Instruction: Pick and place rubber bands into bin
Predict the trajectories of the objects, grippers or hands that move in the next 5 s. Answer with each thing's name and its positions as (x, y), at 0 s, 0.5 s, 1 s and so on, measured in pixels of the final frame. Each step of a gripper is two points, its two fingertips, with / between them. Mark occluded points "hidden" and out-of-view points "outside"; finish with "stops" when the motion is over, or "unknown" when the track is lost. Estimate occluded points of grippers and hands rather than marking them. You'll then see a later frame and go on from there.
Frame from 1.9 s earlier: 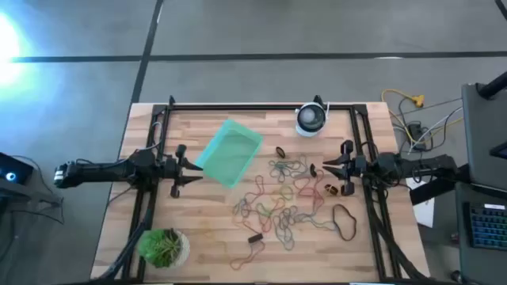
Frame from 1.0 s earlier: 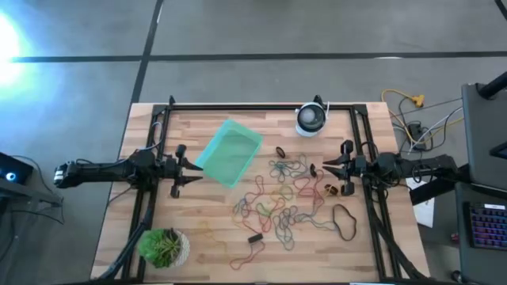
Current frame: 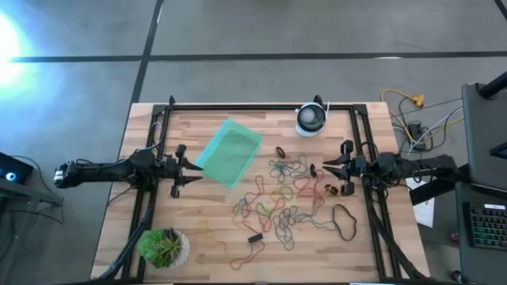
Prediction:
robot's left gripper: (204, 172)/(203, 178) (204, 172)/(203, 178) (204, 172)/(203, 178) (204, 172)/(203, 178) (204, 172)/(203, 178) (203, 168)/(202, 174) (201, 162)/(201, 169) (208, 172)/(207, 177) (207, 164)/(205, 170) (213, 172)/(211, 179) (231, 166)/(230, 173)
robot's right gripper: (322, 167)/(322, 164) (322, 166)/(322, 164) (322, 166)/(322, 164) (322, 166)/(322, 164) (322, 166)/(322, 164) (322, 166)/(322, 164) (322, 164)/(322, 161) (320, 183)/(320, 181) (318, 180)/(317, 176) (313, 177)/(312, 174) (322, 176)/(322, 173)

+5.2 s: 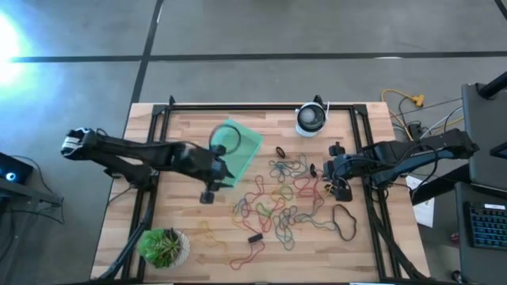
robot's left gripper: (235, 178)/(234, 185) (241, 195)/(239, 202) (246, 194)/(246, 200) (245, 195)/(245, 201) (243, 195)/(243, 201) (243, 200)/(243, 200) (253, 196)/(253, 196) (250, 174)/(250, 174) (237, 151)/(237, 151) (227, 147)/(227, 147) (226, 145)/(227, 150)
robot's right gripper: (323, 181)/(322, 178) (318, 190)/(317, 188) (317, 190)/(317, 187) (317, 190)/(317, 187) (317, 190)/(316, 187) (317, 190)/(316, 187) (317, 190)/(316, 188) (317, 189)/(316, 186) (316, 189)/(316, 187) (316, 189)/(315, 187) (311, 188)/(311, 186)

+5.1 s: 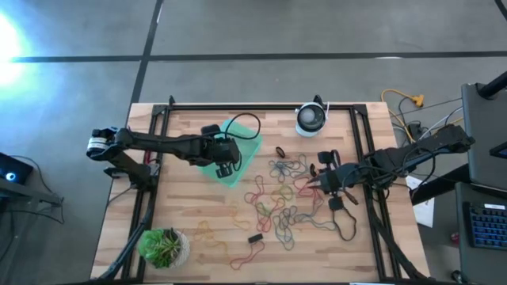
wide black band: (280, 152) (280, 152) (280, 152) hidden hidden hidden hidden hidden (271, 157) (252, 148) (243, 151)
robot's left gripper: (226, 145)/(227, 150) (226, 147)/(228, 153) (224, 148)/(226, 153) (223, 149)/(224, 154) (223, 148)/(225, 153) (223, 148)/(225, 153) (224, 147)/(225, 152) (224, 147)/(225, 152) (224, 147)/(225, 152) (221, 140)/(223, 146) (209, 141)/(212, 146)
robot's right gripper: (307, 186)/(307, 184) (287, 164)/(287, 160) (276, 157)/(277, 150) (278, 155)/(280, 148) (281, 156)/(282, 151) (283, 155)/(283, 152) (283, 153)/(283, 153) (280, 155)/(280, 155) (274, 160)/(274, 160) (252, 150)/(252, 150) (242, 150)/(243, 148)

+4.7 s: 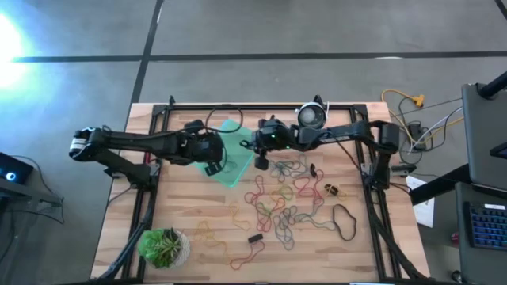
wide black band: (245, 143) (242, 156) stops
robot's left gripper: (215, 140)/(217, 146) (209, 143)/(212, 148) (215, 153)/(217, 159) (222, 159)/(223, 164) stops
robot's right gripper: (246, 147)/(246, 147) (244, 152)/(245, 146) (285, 178)/(283, 170) (314, 174)/(315, 167) (315, 166)/(318, 159) (312, 171)/(317, 162) (312, 174)/(317, 165) (314, 174)/(319, 166) (312, 178)/(315, 172) (308, 173)/(310, 170) (310, 171)/(310, 171)

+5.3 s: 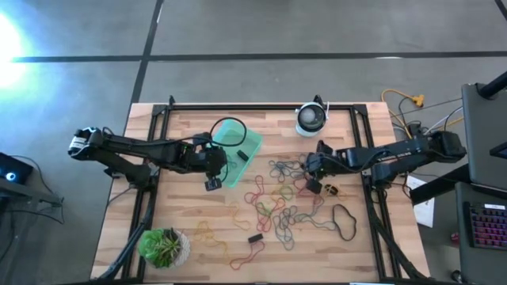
wide black band: (303, 165) (273, 154) (258, 158) (244, 161) (241, 162) stops
robot's left gripper: (223, 157)/(224, 163) (221, 147)/(223, 153) (220, 146)/(222, 152) (218, 148)/(220, 154) (223, 160)/(224, 166) (233, 186)/(233, 192) (249, 209)/(247, 215) (253, 226)/(251, 231) (255, 233)/(253, 238) stops
robot's right gripper: (305, 170)/(305, 170) (276, 157)/(276, 157) (243, 151)/(243, 151) (240, 153)/(241, 148) (262, 165)/(262, 156) (307, 194)/(304, 185) (319, 203)/(315, 194) stops

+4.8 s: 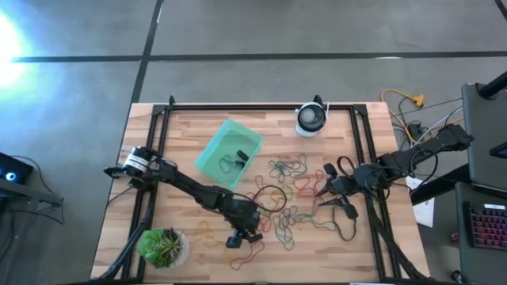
wide black band: (255, 238) (255, 238) (255, 239) (256, 240) (259, 231) (251, 193) hidden hidden hidden hidden hidden
robot's left gripper: (255, 236)/(253, 241) (255, 237)/(253, 242) (254, 235)/(252, 240) (255, 242)/(253, 246) (258, 240)/(257, 240) (251, 193)/(251, 193) (236, 163)/(236, 163) (230, 158)/(232, 163) stops
robot's right gripper: (318, 205)/(315, 198) (318, 205)/(315, 198) (318, 205)/(315, 199) (318, 205)/(315, 199) (317, 205)/(315, 200) (315, 206)/(313, 201) (314, 206)/(313, 202) (314, 196)/(314, 190) (324, 191)/(326, 185) (322, 192)/(323, 185) (321, 189)/(321, 186)

